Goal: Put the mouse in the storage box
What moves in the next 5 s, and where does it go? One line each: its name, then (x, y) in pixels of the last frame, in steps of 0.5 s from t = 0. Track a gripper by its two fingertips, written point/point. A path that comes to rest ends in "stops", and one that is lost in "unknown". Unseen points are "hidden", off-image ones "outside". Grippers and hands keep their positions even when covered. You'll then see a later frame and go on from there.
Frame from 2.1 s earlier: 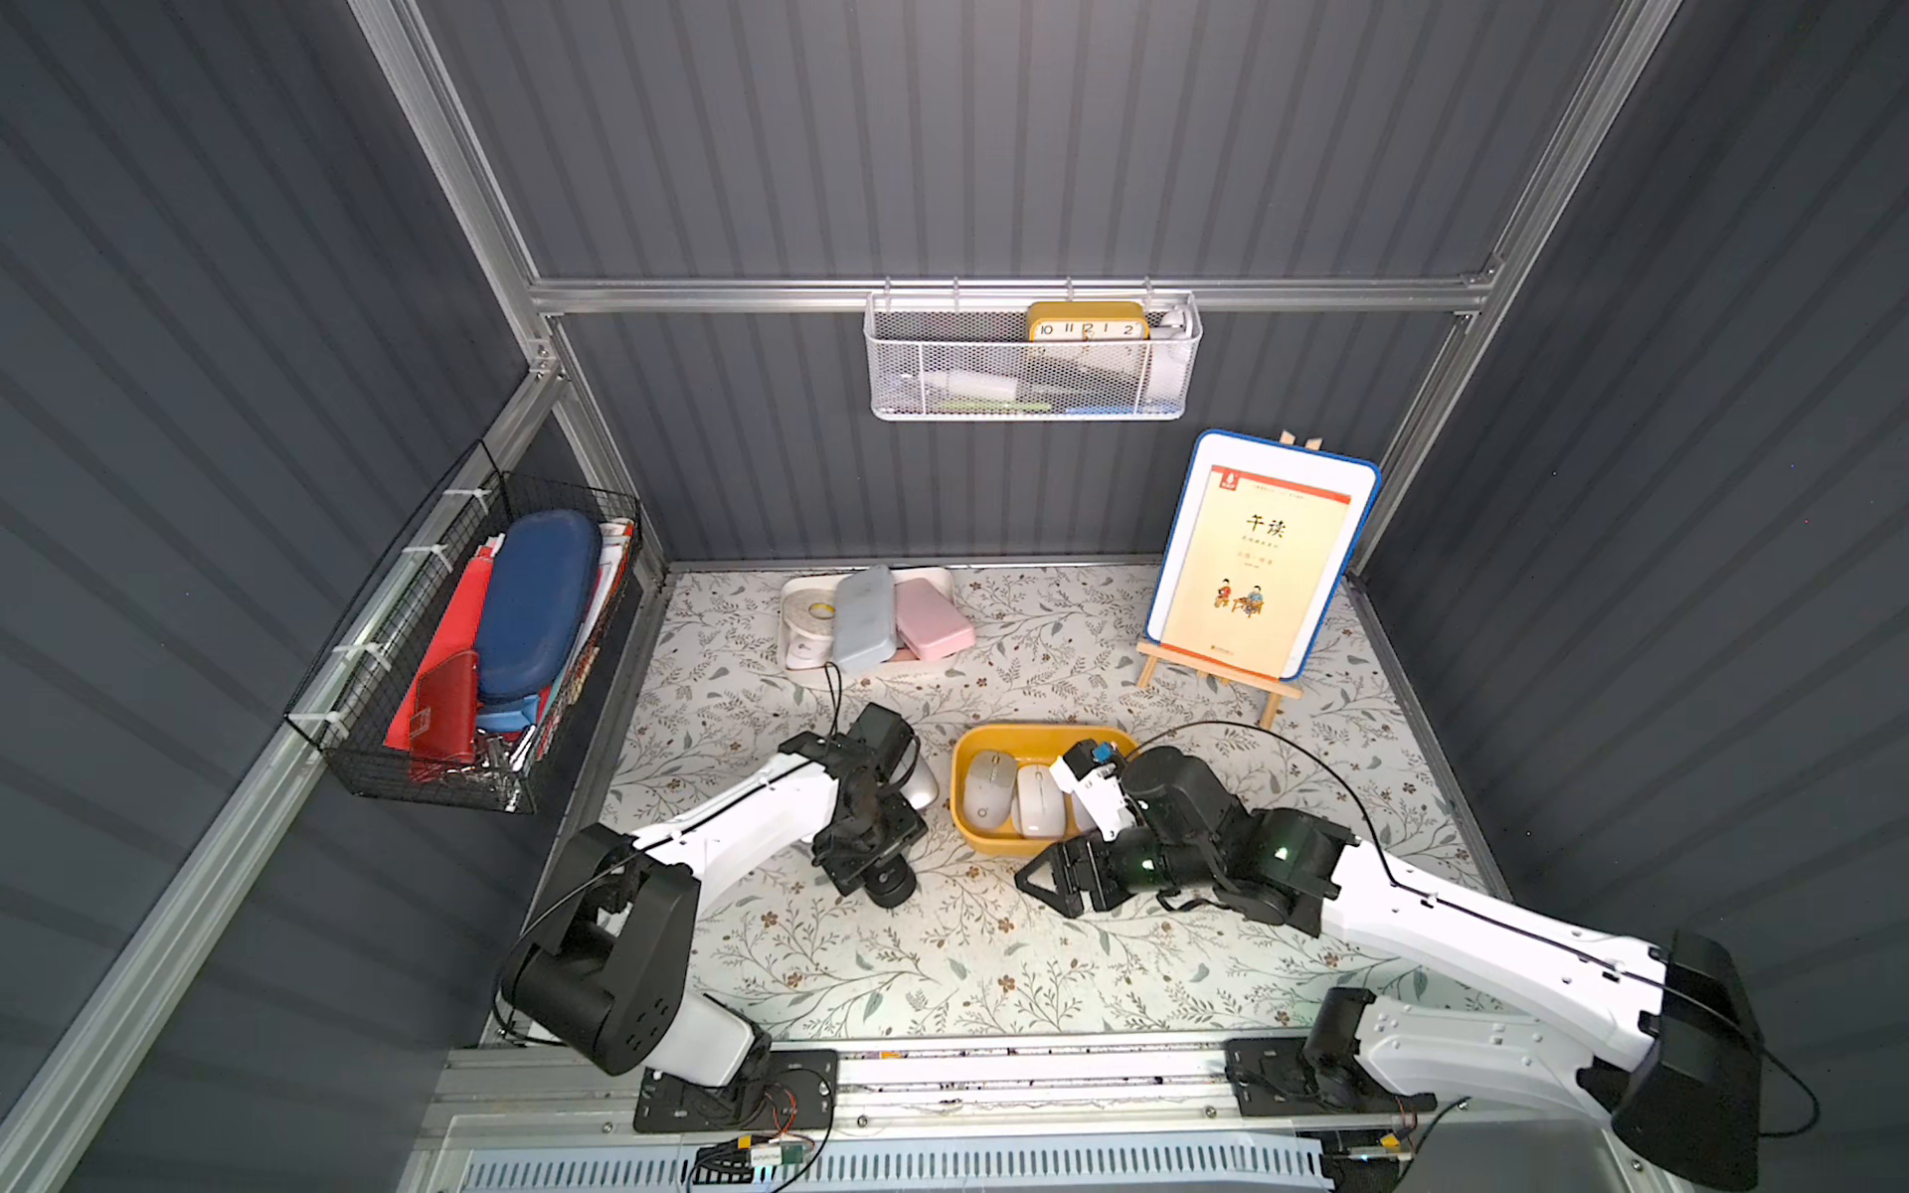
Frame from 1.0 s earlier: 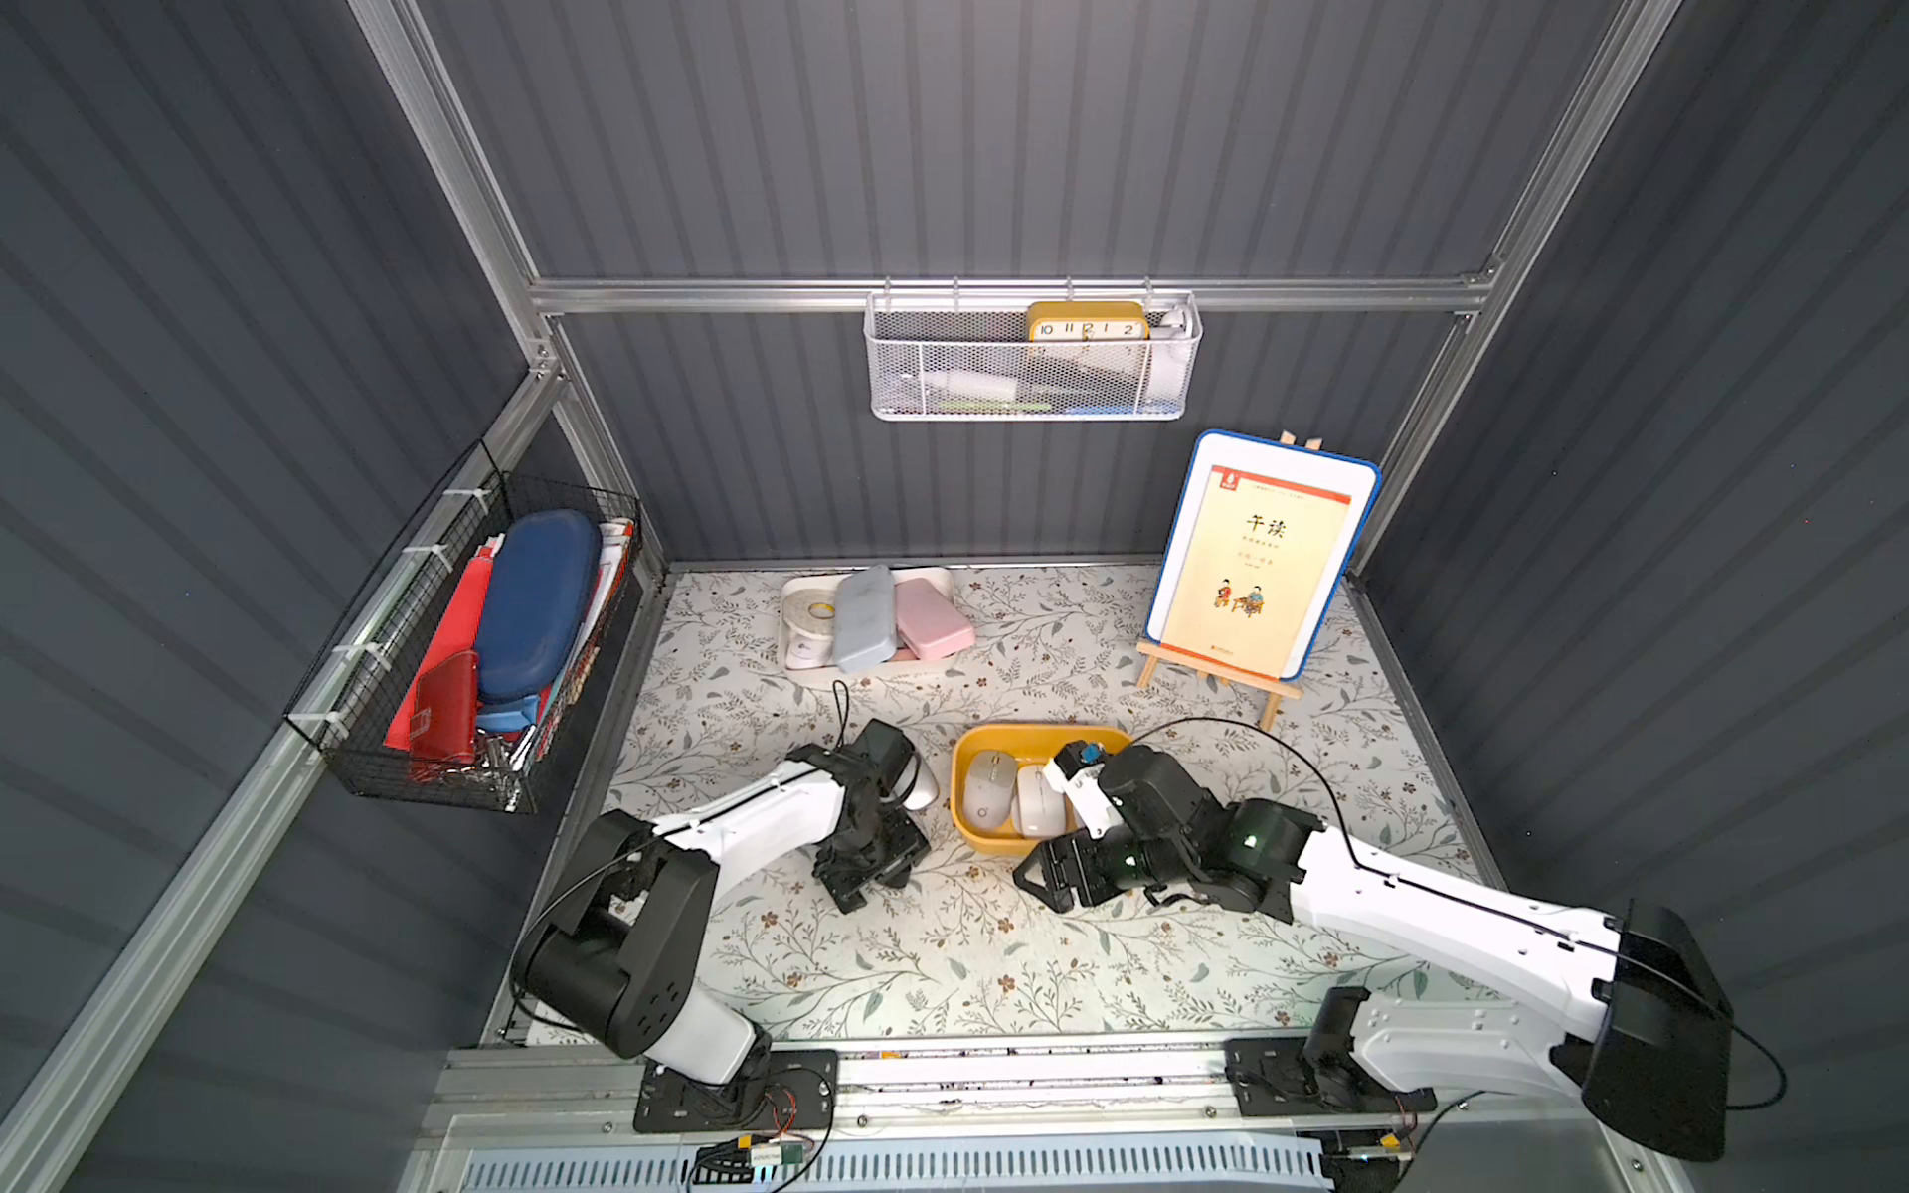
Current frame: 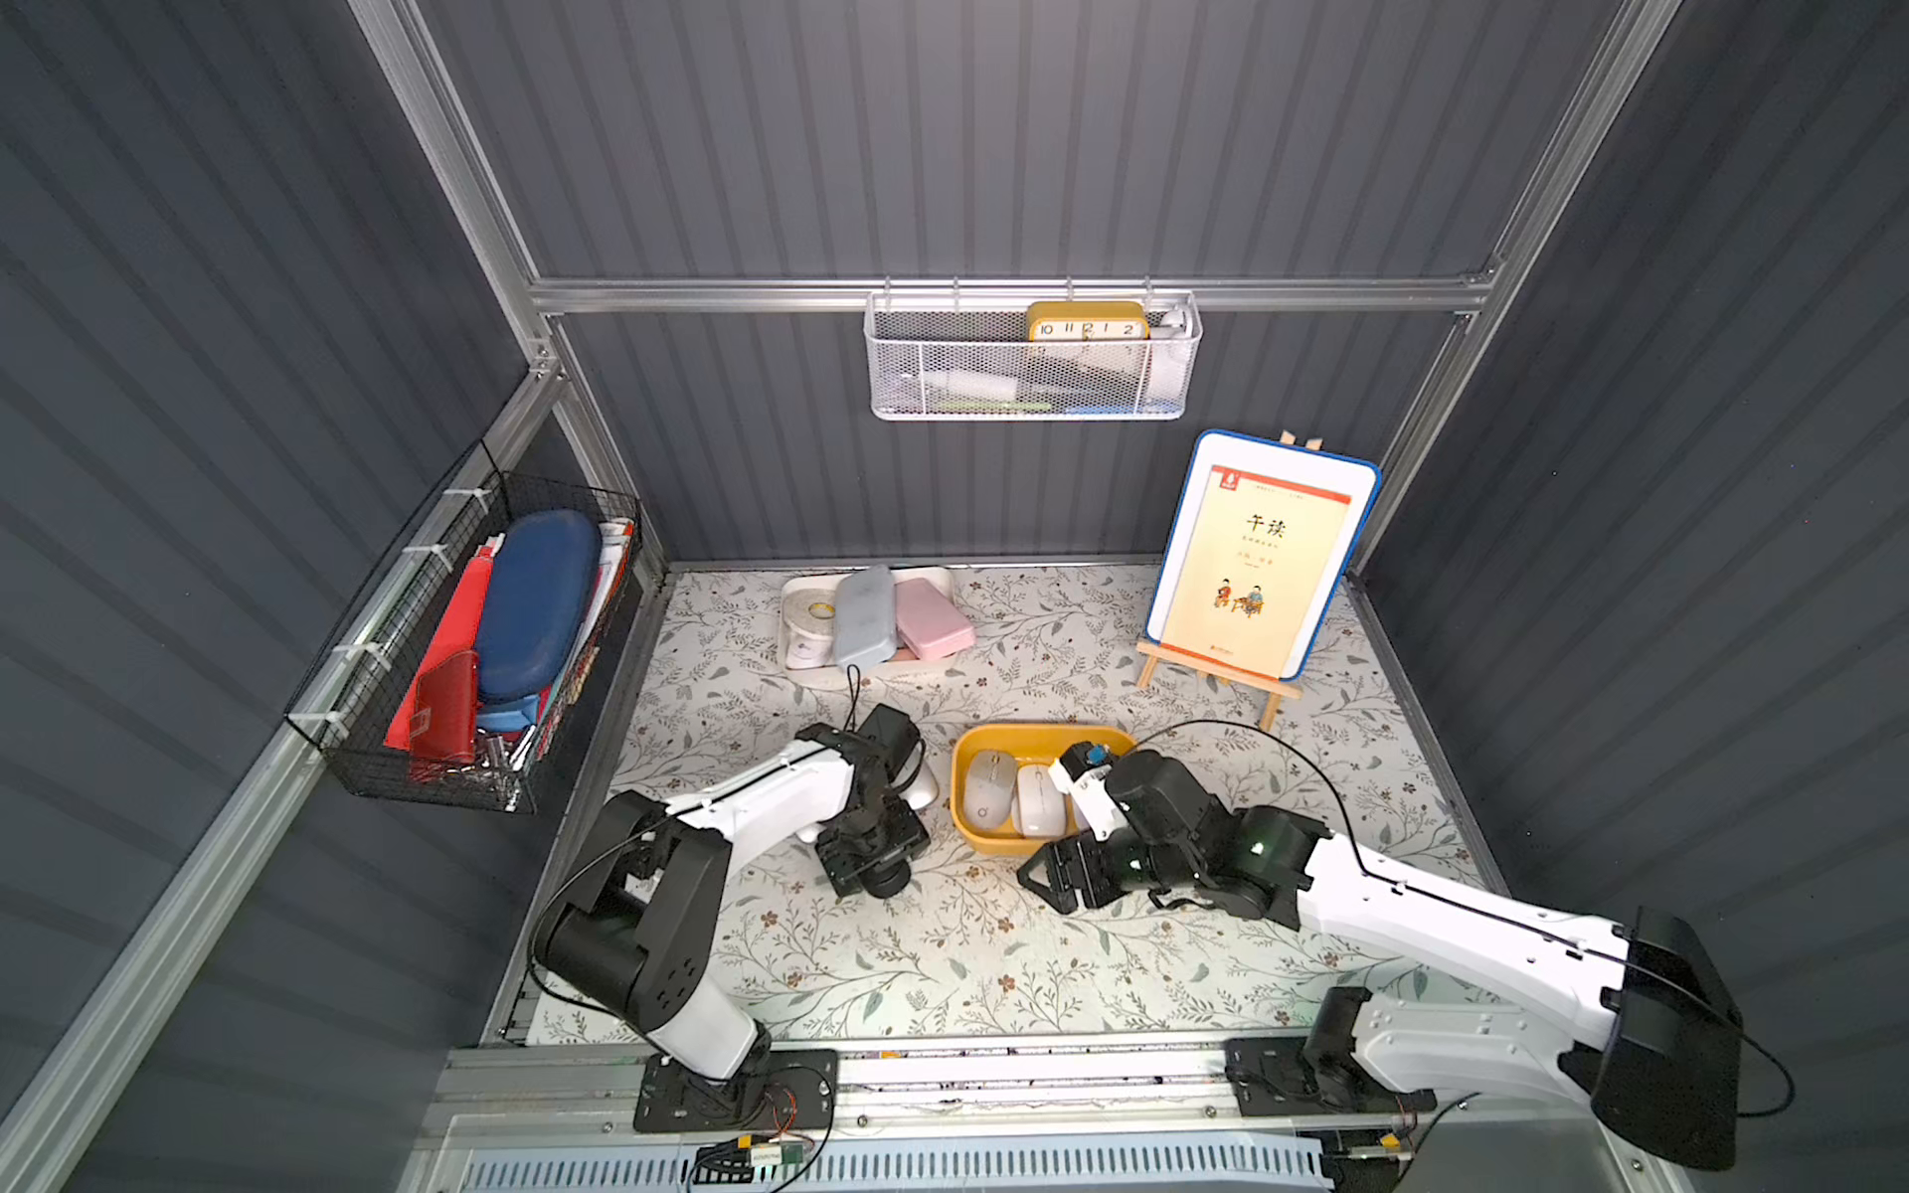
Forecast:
black mouse: (883, 868) (878, 865) (885, 837) (958, 772) (1037, 770) (1070, 779) stops
robot's left gripper: (860, 887)/(911, 856) (862, 891)/(903, 868) (853, 851)/(898, 829) (944, 775)/(991, 763) (1025, 776)/(1071, 771) (1059, 793)/(1105, 790) (1053, 805)/(1099, 802) (1052, 807)/(1102, 804) (1037, 804)/(1093, 802) (919, 753)/(977, 731) (808, 801)/(853, 758)
robot's right gripper: (1019, 874)/(1065, 849) (1020, 872)/(1066, 848) (1034, 863)/(1081, 842) (1109, 819)/(1159, 822) (1115, 847)/(1163, 854) (1112, 843)/(1159, 852) (1115, 838)/(1162, 847) (1113, 840)/(1160, 850) (1113, 842)/(1159, 852) (1102, 849)/(1148, 857) (1026, 878)/(1067, 866)

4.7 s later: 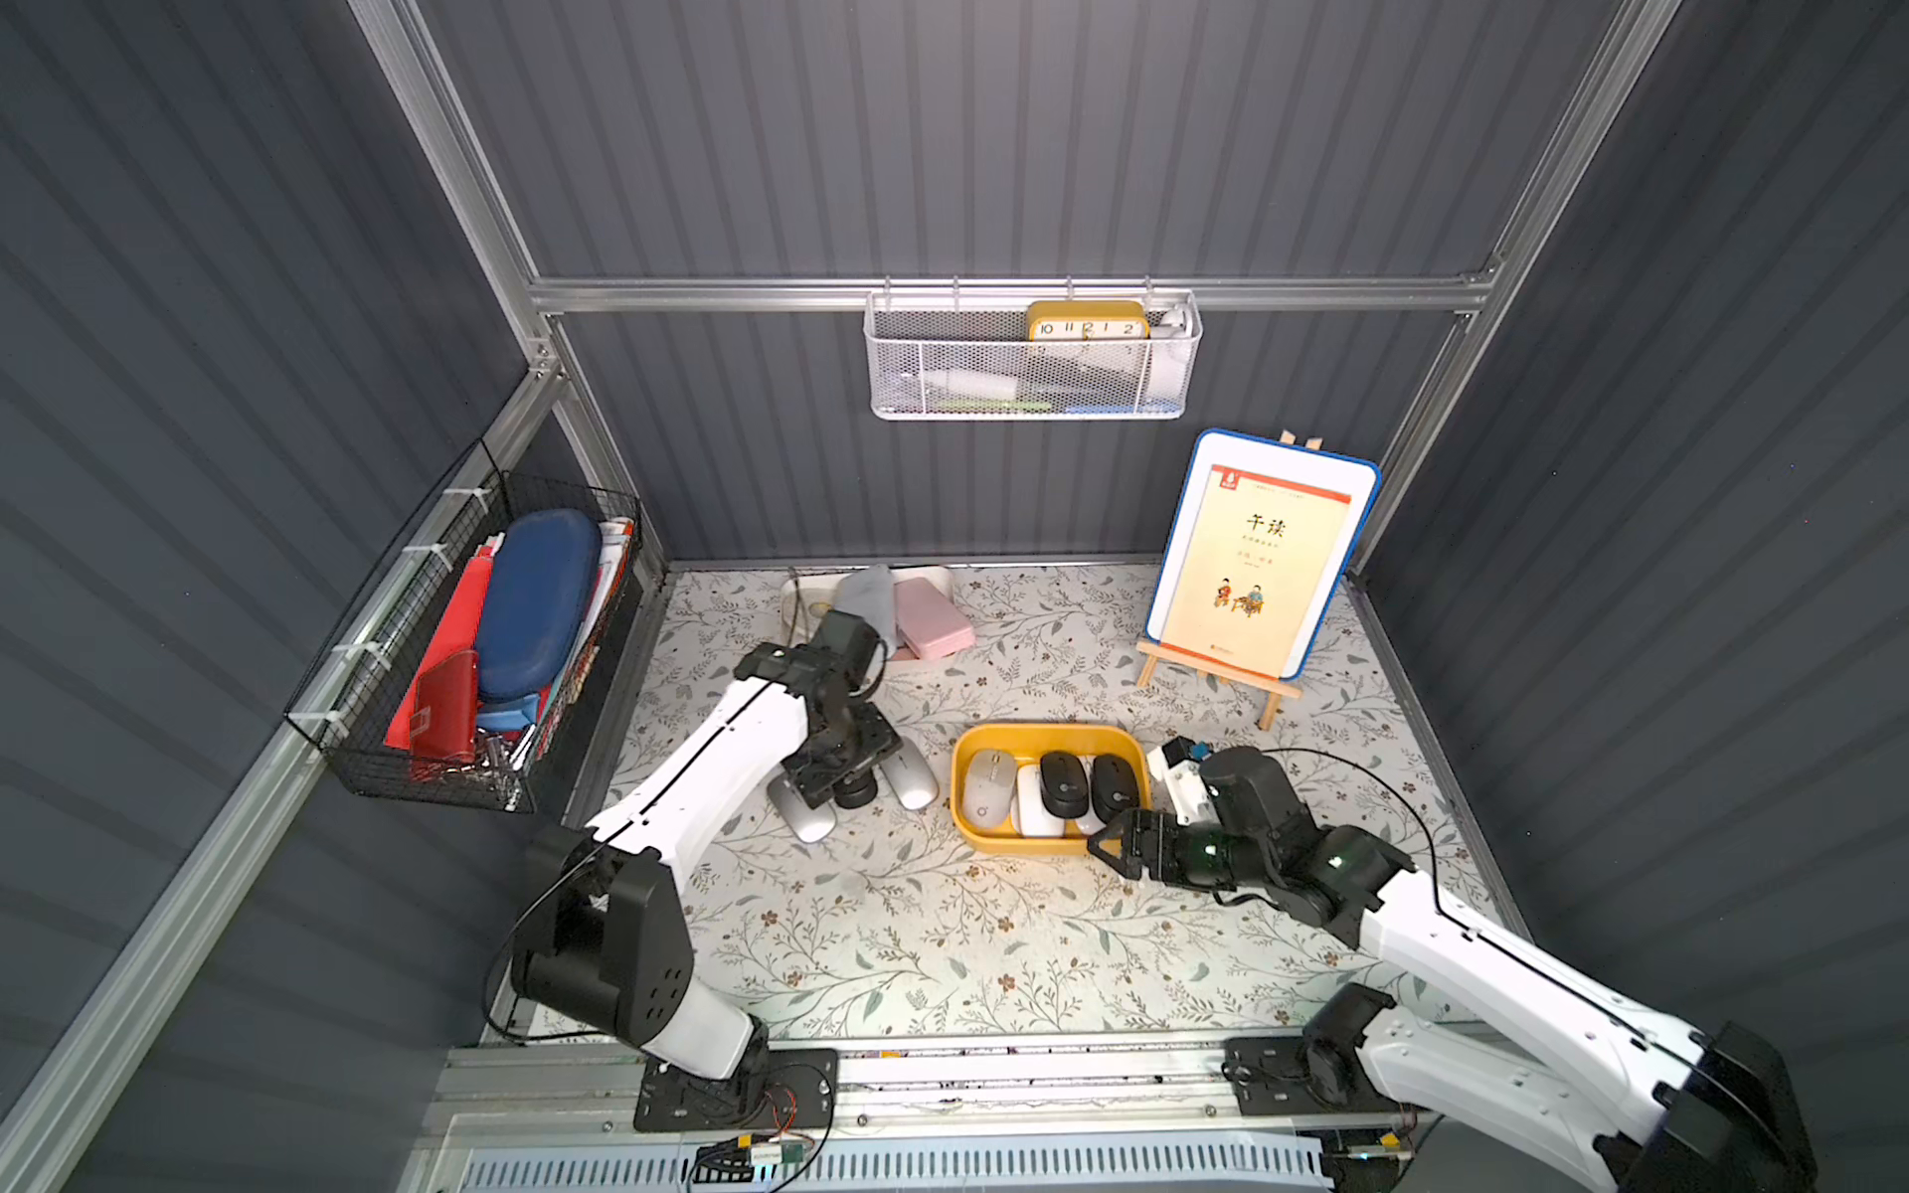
silver mouse: (805, 808) (805, 808) (805, 808) (805, 808) (804, 808) (800, 808) (808, 799) (868, 752) (922, 747) (971, 769) (1013, 786)
robot's left gripper: (834, 791)/(884, 755) (779, 799)/(822, 754) (783, 804)/(827, 764) (781, 822)/(828, 786) (779, 827)/(826, 791) (783, 828)/(822, 799) (773, 819)/(811, 791) (801, 752)/(842, 726) (947, 732)/(993, 718) (991, 778)/(1037, 771) (999, 789)/(1044, 783)
robot's right gripper: (1090, 843)/(1134, 848) (1004, 874)/(1043, 859) (1011, 876)/(1051, 859) (1014, 874)/(1055, 855) (1019, 881)/(1061, 862) (1022, 881)/(1064, 862) (1022, 881)/(1064, 863) (1042, 851)/(1085, 844) (1103, 809)/(1146, 819) (1106, 823)/(1148, 835) (1101, 833)/(1140, 845)

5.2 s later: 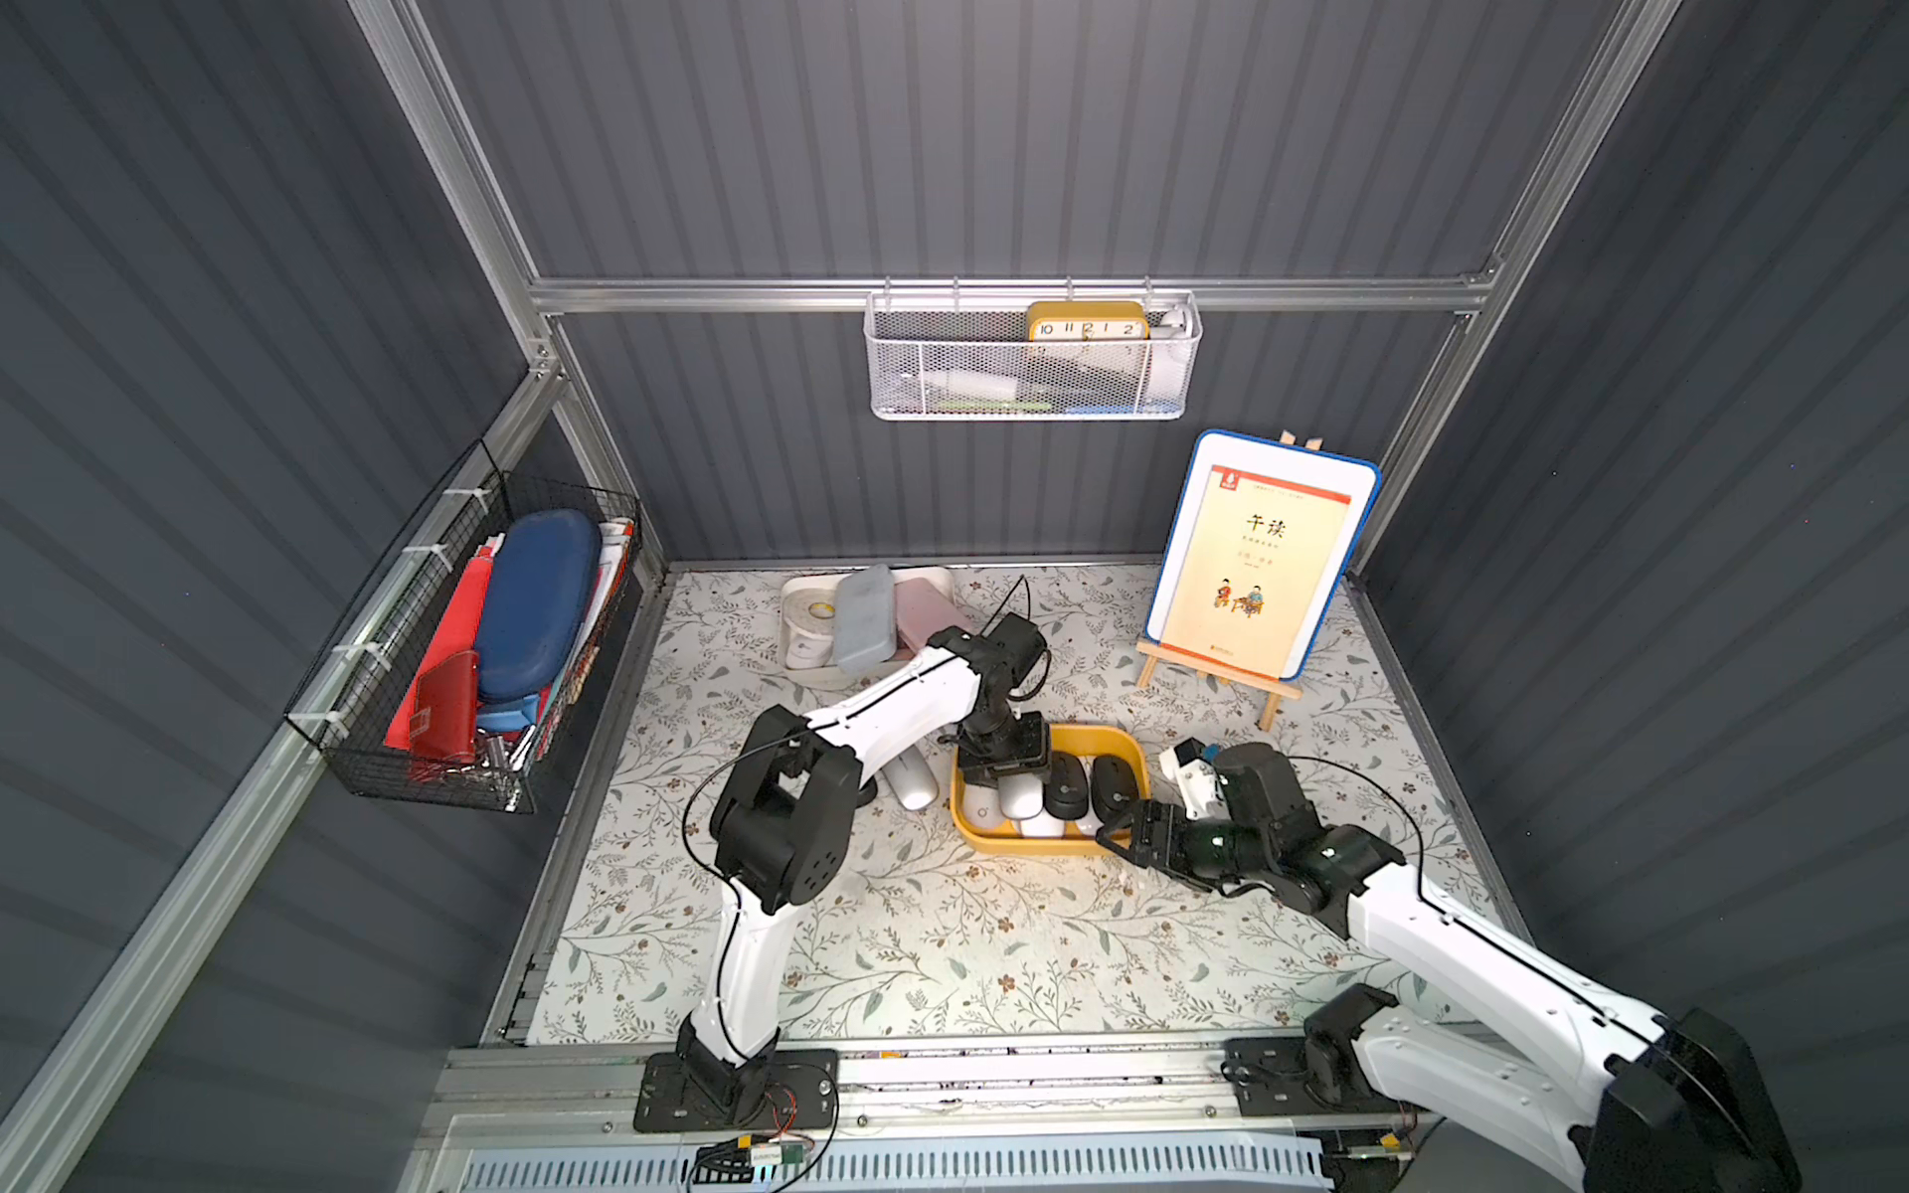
black mouse: (850, 775) (850, 775) (850, 775) (850, 775) (850, 775) (850, 775) (850, 775) (845, 775) (842, 764) (877, 748) (975, 755)
robot's left gripper: (1004, 786)/(1049, 780) (1004, 786)/(1050, 780) (999, 769)/(1050, 763) (893, 722)/(946, 702) (832, 792)/(884, 766) (826, 797)/(879, 774) (825, 797)/(875, 776) (828, 794)/(870, 776) (829, 782)/(870, 763) (851, 724)/(895, 708) (957, 756)/(1004, 748)
robot's right gripper: (1100, 833)/(1140, 845) (1101, 839)/(1141, 850) (1100, 841)/(1137, 852) (1078, 838)/(1116, 846) (1066, 836)/(1105, 842) (990, 855)/(1029, 855) (988, 853)/(1027, 851) (992, 855)/(1032, 853) (998, 858)/(1039, 855) (1047, 816)/(1095, 812) (1080, 813)/(1130, 815)

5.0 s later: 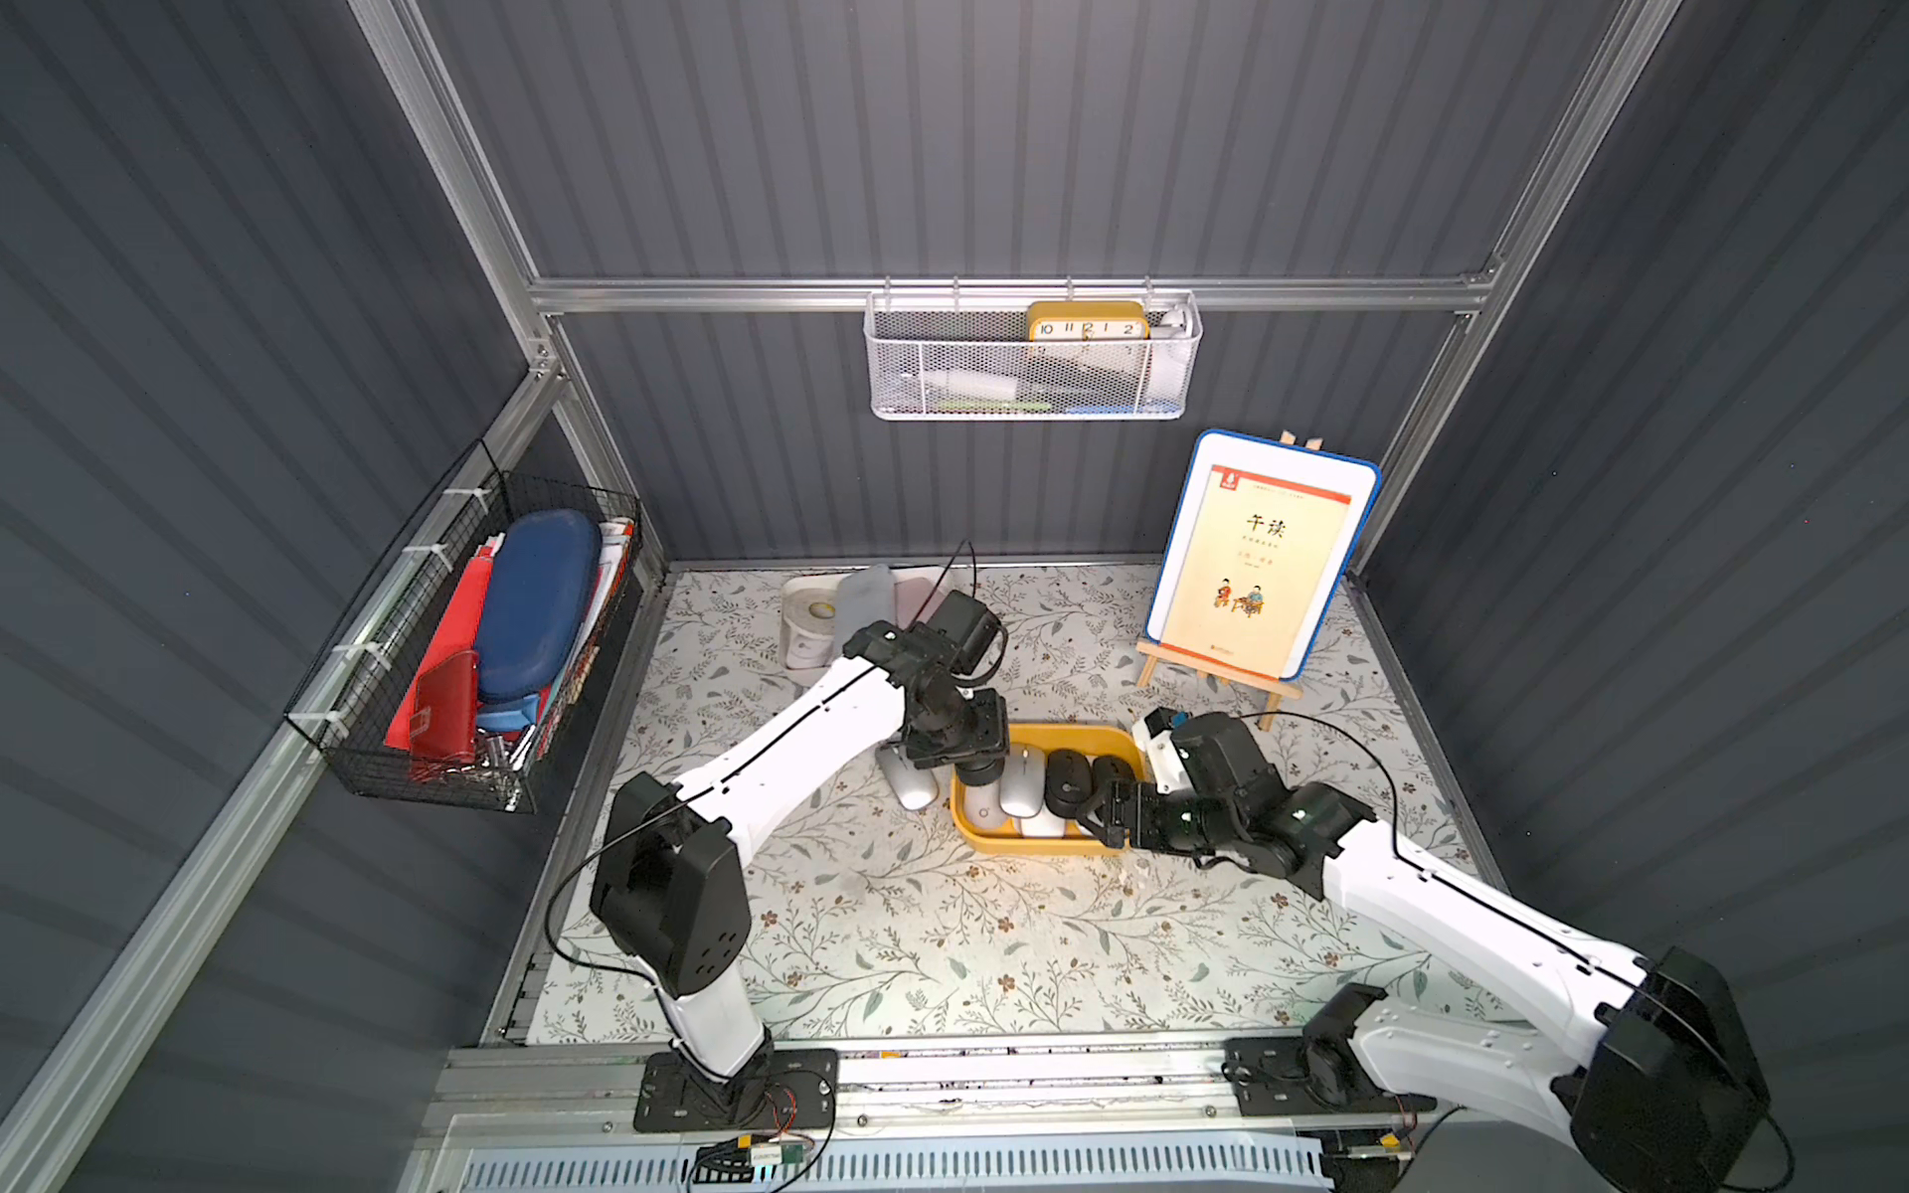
black mouse: (975, 755) (990, 784) (990, 793) (989, 806) stops
robot's left gripper: (957, 756)/(1004, 749) (974, 787)/(1020, 780) (975, 796)/(1021, 791) (967, 791)/(1022, 786) (968, 738)/(1025, 731) (865, 742)/(915, 720) (873, 759)/(921, 739) (880, 762)/(928, 743) (898, 775)/(947, 760) (900, 784)/(939, 774) (883, 769)/(925, 759)
robot's right gripper: (1080, 813)/(1130, 815) (1078, 820)/(1125, 822) (1079, 833)/(1126, 836) (1072, 832)/(1118, 834) (1065, 835)/(1110, 837) (1036, 846)/(1082, 840) (964, 861)/(1011, 850) (976, 857)/(1023, 845) (988, 857)/(1036, 845) (992, 860)/(1042, 849) (985, 845)/(1038, 835)

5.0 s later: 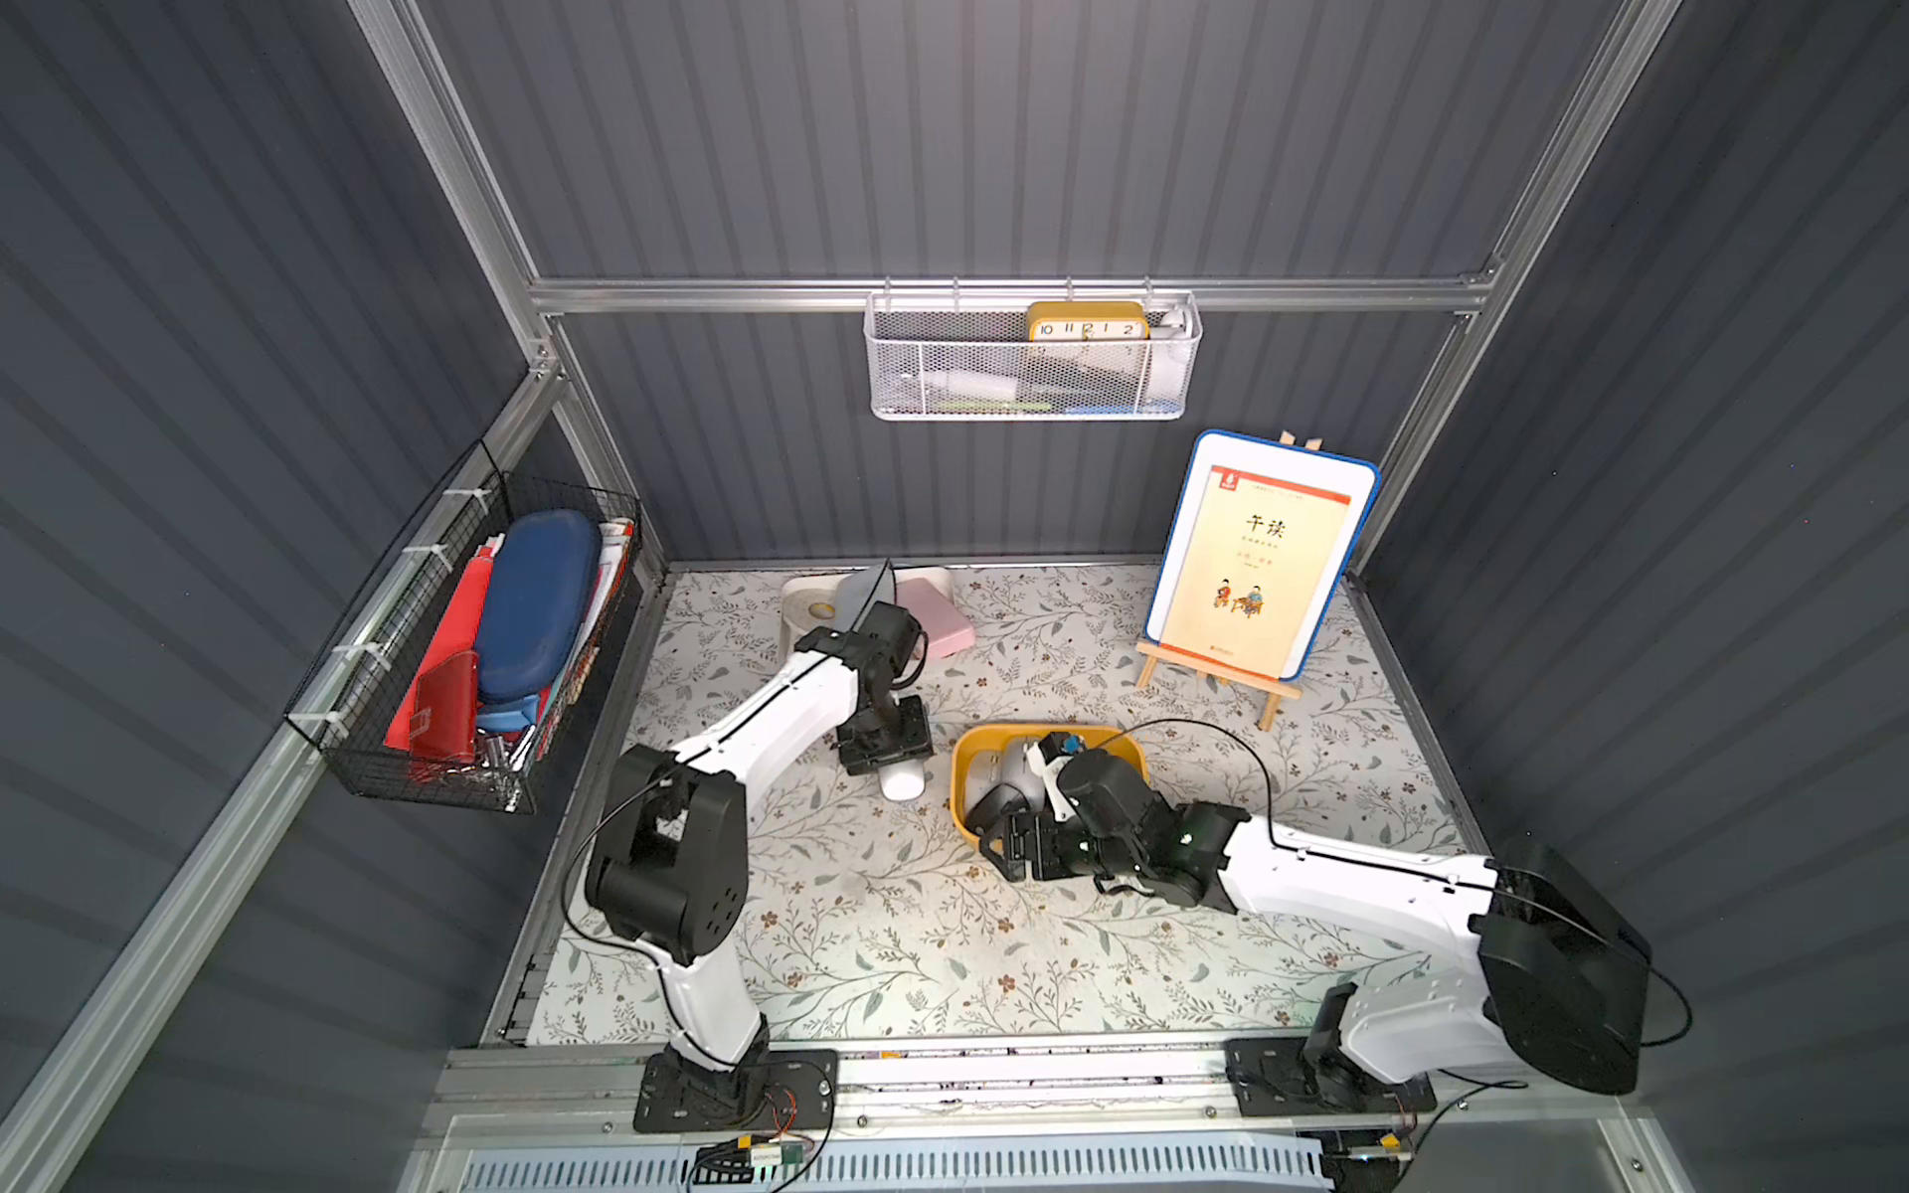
silver mouse: (898, 764) (922, 761) (1037, 766) (1050, 774) stops
robot's left gripper: (882, 767)/(924, 757) (907, 757)/(952, 748) (1033, 765)/(1076, 765) (1037, 771)/(1080, 770) (1038, 775)/(1080, 774) (1042, 782)/(1087, 782) (1041, 788)/(1091, 790) (1025, 785)/(1078, 789) (1022, 783)/(1080, 787) (1030, 729)/(1103, 732) (977, 645)/(1062, 647)
robot's right gripper: (982, 840)/(1035, 831) (1028, 759)/(1080, 759) (1159, 766)/(1215, 784) (1174, 782)/(1225, 805) (1166, 789)/(1216, 812) (1160, 791)/(1208, 813) (1157, 791)/(1205, 813) (1154, 795)/(1200, 817) (1146, 801)/(1192, 822) (1148, 799)/(1196, 821) (1190, 711)/(1253, 732)

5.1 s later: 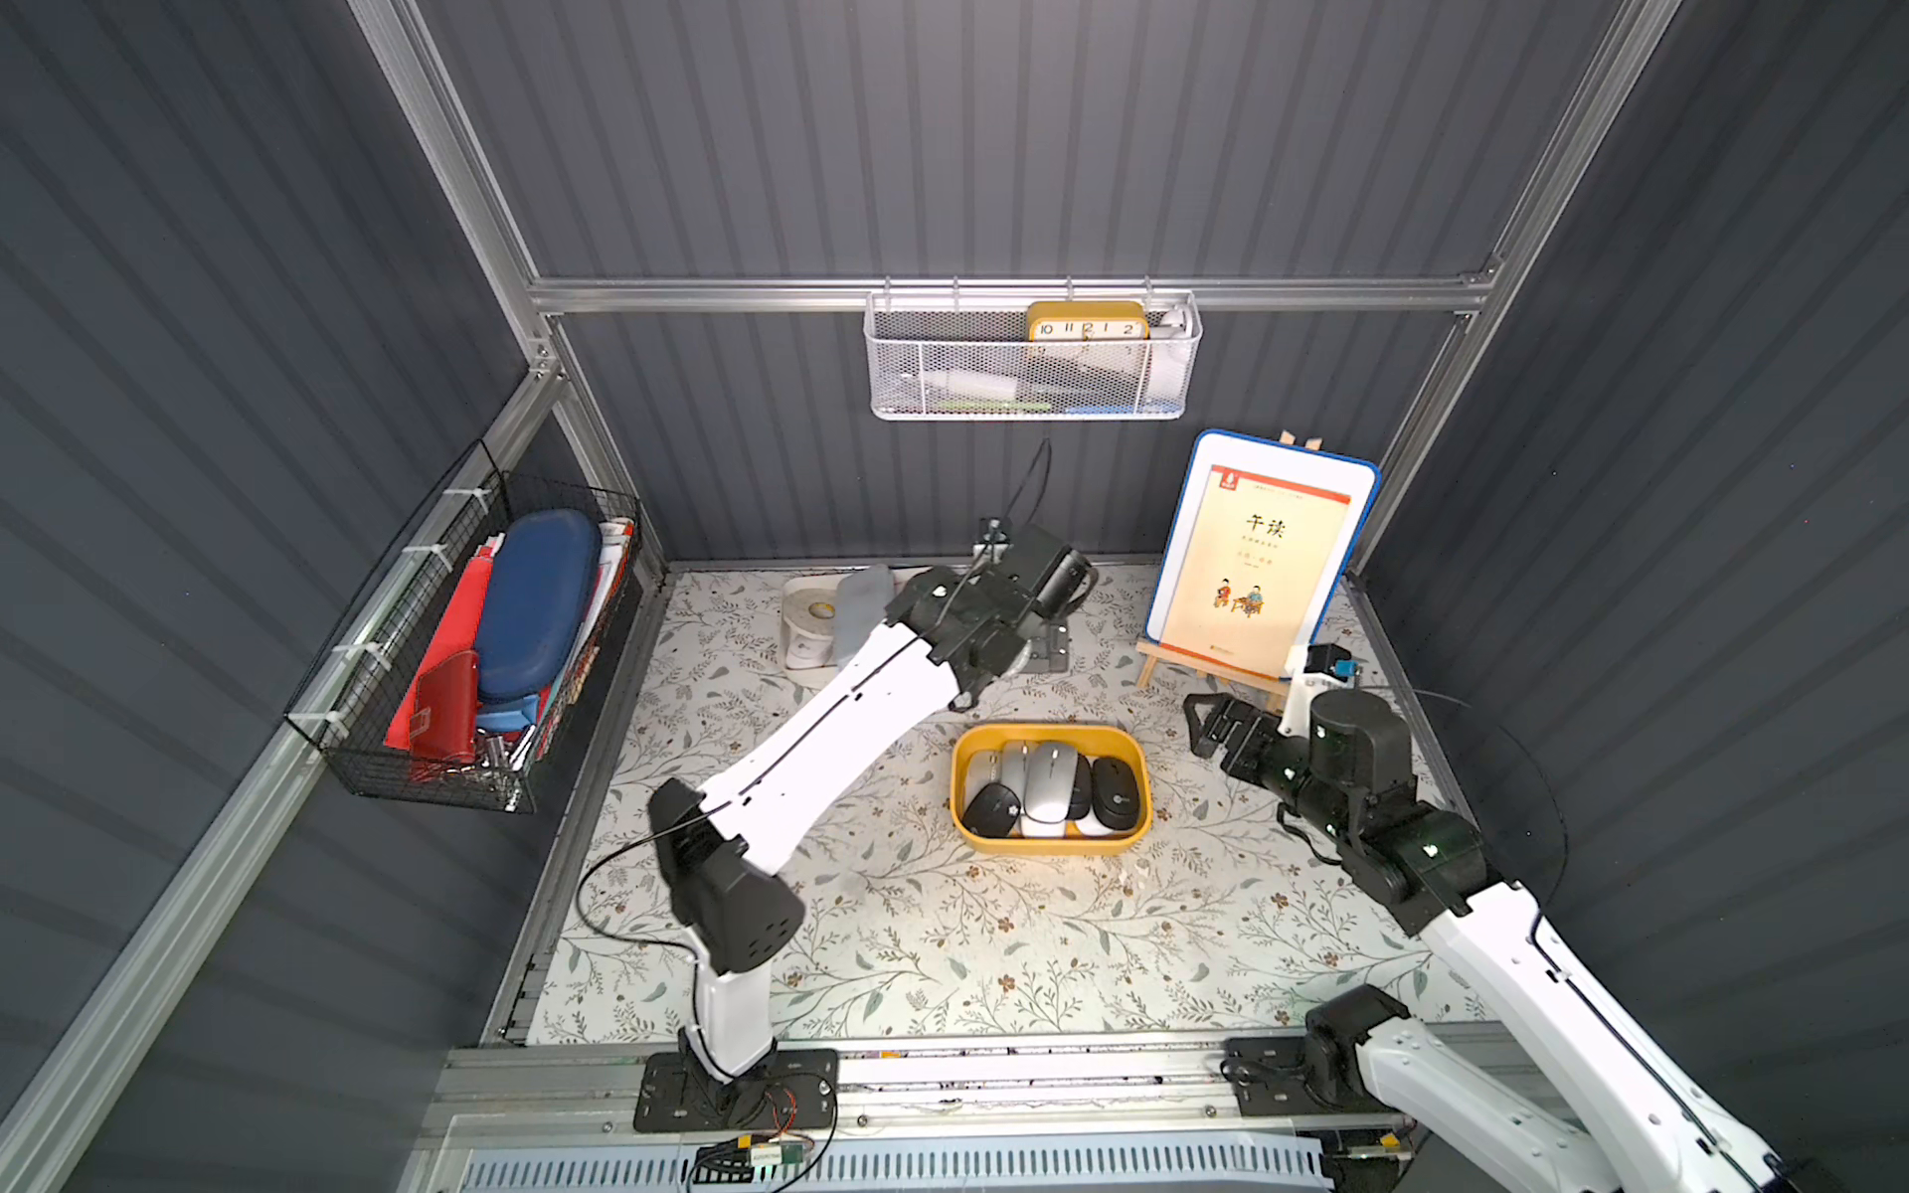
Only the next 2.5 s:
robot's left gripper: (954, 635)/(1040, 634) (818, 600)/(911, 586) (711, 654)/(789, 634) (708, 696)/(778, 678) (676, 697)/(745, 670) (668, 692)/(737, 662)
robot's right gripper: (1195, 702)/(1259, 723) (1192, 665)/(1269, 663) (1262, 690)/(1334, 700) (1239, 725)/(1305, 733) (1229, 700)/(1296, 704) (1223, 706)/(1291, 709)

